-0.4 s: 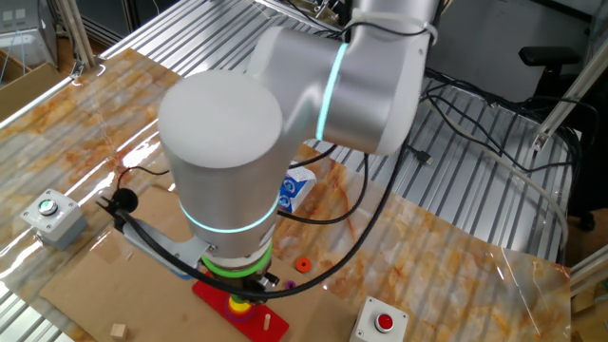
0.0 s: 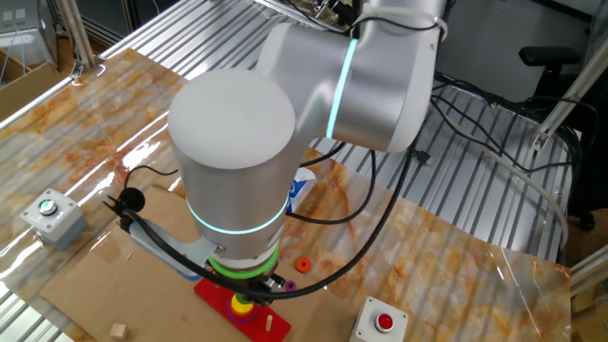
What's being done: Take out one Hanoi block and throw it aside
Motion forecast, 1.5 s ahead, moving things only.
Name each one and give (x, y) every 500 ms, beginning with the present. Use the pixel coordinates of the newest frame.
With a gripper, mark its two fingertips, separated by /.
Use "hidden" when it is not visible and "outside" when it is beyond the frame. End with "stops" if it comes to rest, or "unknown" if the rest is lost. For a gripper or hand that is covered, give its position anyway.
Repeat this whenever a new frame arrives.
green Hanoi ring: (243, 296) (247, 285) (254, 272) (258, 265)
gripper: (257, 298)/(242, 289) (260, 284)/(244, 275) (267, 269)/(252, 260) (270, 266)/(255, 257)

